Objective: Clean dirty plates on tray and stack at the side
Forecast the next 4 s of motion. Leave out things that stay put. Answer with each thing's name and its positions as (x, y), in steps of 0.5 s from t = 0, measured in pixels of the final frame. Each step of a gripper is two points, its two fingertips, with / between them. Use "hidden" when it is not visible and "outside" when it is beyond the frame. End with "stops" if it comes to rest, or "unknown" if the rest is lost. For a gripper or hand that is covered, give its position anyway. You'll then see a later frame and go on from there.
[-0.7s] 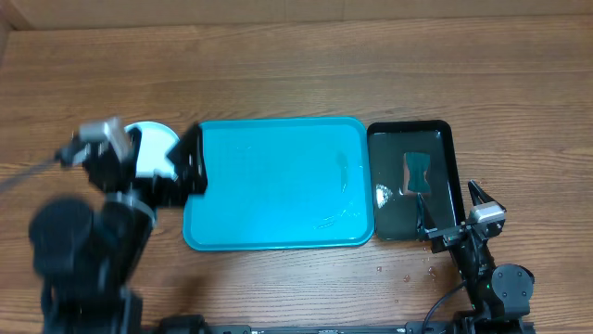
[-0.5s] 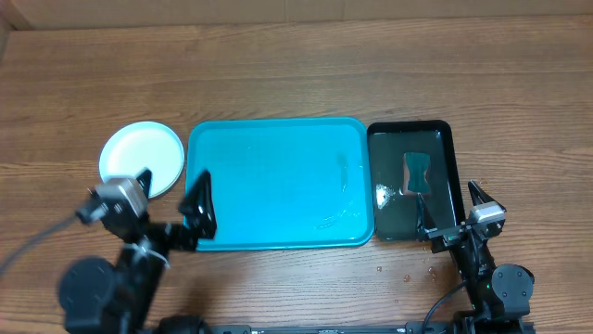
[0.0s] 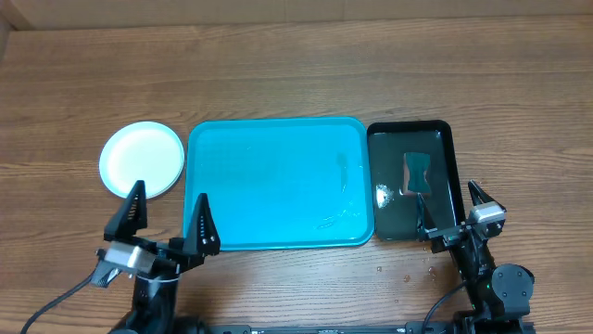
robot's left gripper: (143, 180)/(200, 191) (155, 180)/(205, 185) (170, 195)/(217, 195) stops

